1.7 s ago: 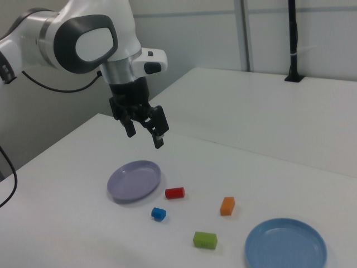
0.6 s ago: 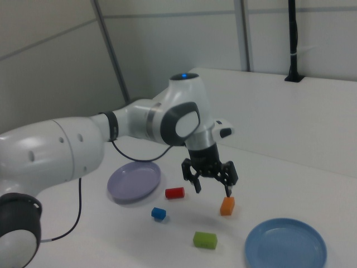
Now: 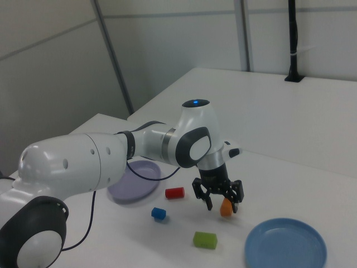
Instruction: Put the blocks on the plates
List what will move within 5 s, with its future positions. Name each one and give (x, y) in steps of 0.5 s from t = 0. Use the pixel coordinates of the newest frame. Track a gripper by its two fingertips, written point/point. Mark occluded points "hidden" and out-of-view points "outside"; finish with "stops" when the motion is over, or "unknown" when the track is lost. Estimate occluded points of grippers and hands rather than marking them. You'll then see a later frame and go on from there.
orange block: (228, 206) (227, 206) (237, 209) (260, 216) (270, 228) (273, 242) (276, 255) stops
gripper: (235, 211)/(212, 209) (238, 210)/(217, 208) (234, 210)/(224, 210) (259, 203)/(248, 201) (281, 247)/(269, 243) (281, 255)/(262, 249) (264, 239)/(237, 222) (215, 229)/(205, 209) (208, 238)/(189, 225) (220, 238)/(193, 234) (217, 241)/(197, 239)

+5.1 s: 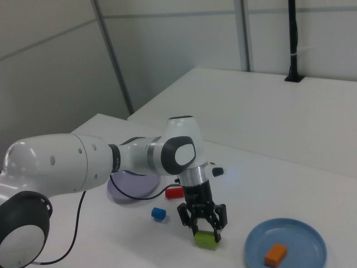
green block: (206, 240) (250, 223) (269, 224) (280, 231) (284, 233) stops
red cylinder block: (175, 193) (175, 193) (175, 193) (175, 193) (175, 193) (175, 193) (175, 193) (175, 193) (175, 193) (175, 189) (175, 184)
gripper: (218, 240)/(199, 239) (258, 231)/(238, 224) (286, 222)/(266, 213) (297, 232)/(275, 220) (274, 206)/(247, 195) (218, 183)/(194, 177) (198, 179)/(175, 172) (186, 189)/(163, 183) (188, 193)/(163, 194) (185, 188)/(160, 192) (185, 194)/(166, 195)

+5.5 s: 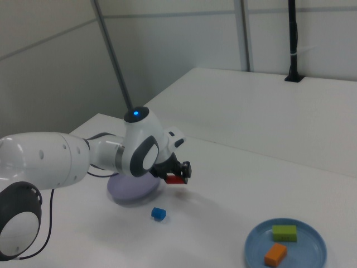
red cylinder block: (175, 179) (155, 179) (134, 178) (133, 178) (131, 179) stops
small blue block: (158, 214) (158, 214) (158, 214) (158, 214) (158, 214) (158, 214) (158, 213) (156, 209) (150, 197) (143, 184) (142, 178)
gripper: (186, 182)/(170, 182) (153, 171)/(138, 169) (142, 171)/(125, 170) (145, 175)/(123, 173) (152, 194)/(129, 190) (162, 210)/(140, 205) (169, 218)/(148, 214) (166, 211)/(156, 209) (146, 176)/(137, 174) (142, 180)/(134, 178) (148, 176)/(129, 173)

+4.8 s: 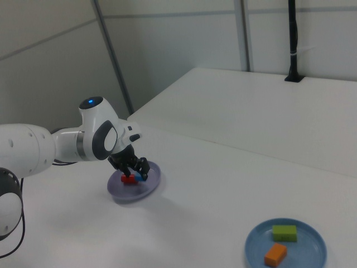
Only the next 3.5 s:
small blue block: (139, 177) (146, 179) (151, 180) stops
gripper: (145, 178)/(130, 175) (148, 175)/(128, 172) (149, 172)/(129, 167) (157, 167)/(135, 157) (159, 167)/(135, 155) (165, 168)/(141, 156) (166, 168)/(143, 157) (168, 169)/(145, 158)

